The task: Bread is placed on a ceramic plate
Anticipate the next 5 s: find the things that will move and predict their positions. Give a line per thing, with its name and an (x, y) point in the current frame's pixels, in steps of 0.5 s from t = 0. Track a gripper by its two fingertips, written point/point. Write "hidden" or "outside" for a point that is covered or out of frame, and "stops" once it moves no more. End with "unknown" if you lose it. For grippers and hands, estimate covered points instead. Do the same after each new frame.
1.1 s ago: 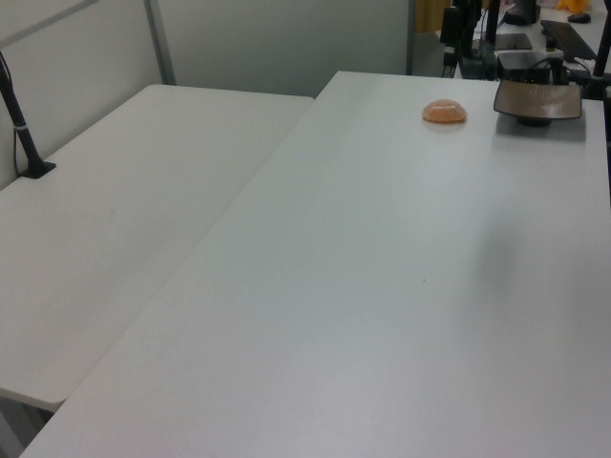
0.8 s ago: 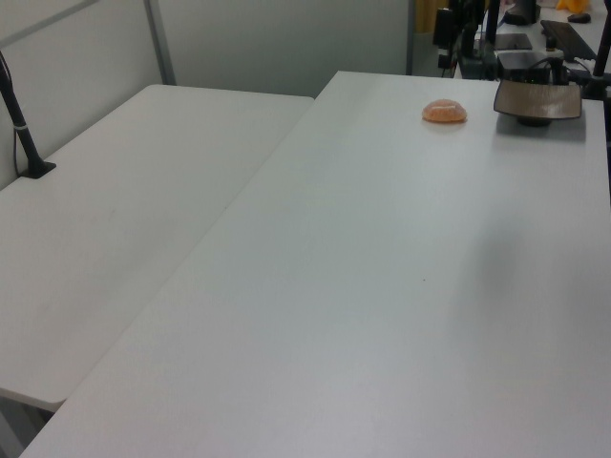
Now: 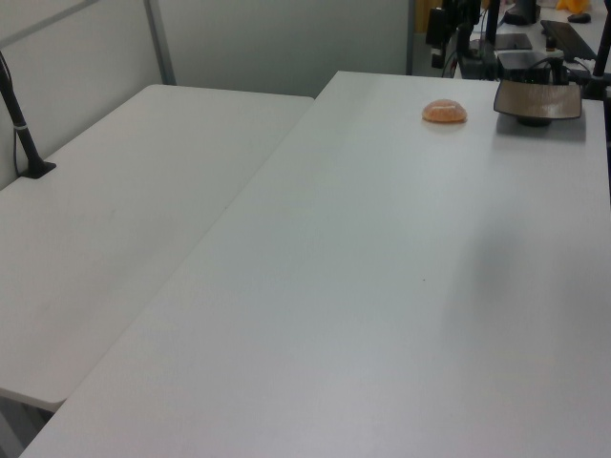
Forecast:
bread roll: (444, 112) (444, 112) (444, 112) (444, 112) (444, 112) (444, 112) (444, 112) (444, 112) (444, 112) (443, 112) (443, 99)
gripper: (460, 53)/(438, 68) (460, 51)/(443, 66) (453, 46)/(438, 63) (446, 57)/(430, 76) (464, 74)/(452, 96) (459, 83)/(449, 106) (450, 93)/(441, 117) (452, 96)/(443, 120) (451, 99)/(442, 123) (447, 107)/(443, 117) (445, 102)/(441, 112)

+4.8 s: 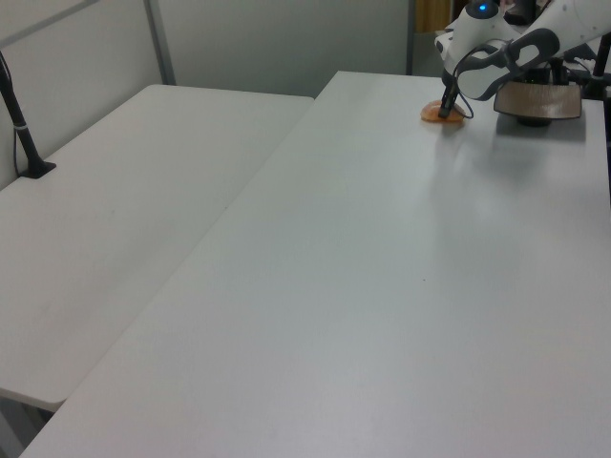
bread roll: (443, 112) (442, 85) (486, 72) (512, 81) (527, 100) (532, 105) stops
gripper: (446, 107)/(443, 116) (446, 81)/(441, 90) (489, 67)/(484, 76) (526, 73)/(523, 83) (533, 75)/(528, 95) (528, 74)/(523, 94) (496, 54)/(481, 68) (474, 52)/(454, 62) (455, 68)/(439, 80) (457, 83)/(443, 99) (457, 82)/(443, 98)

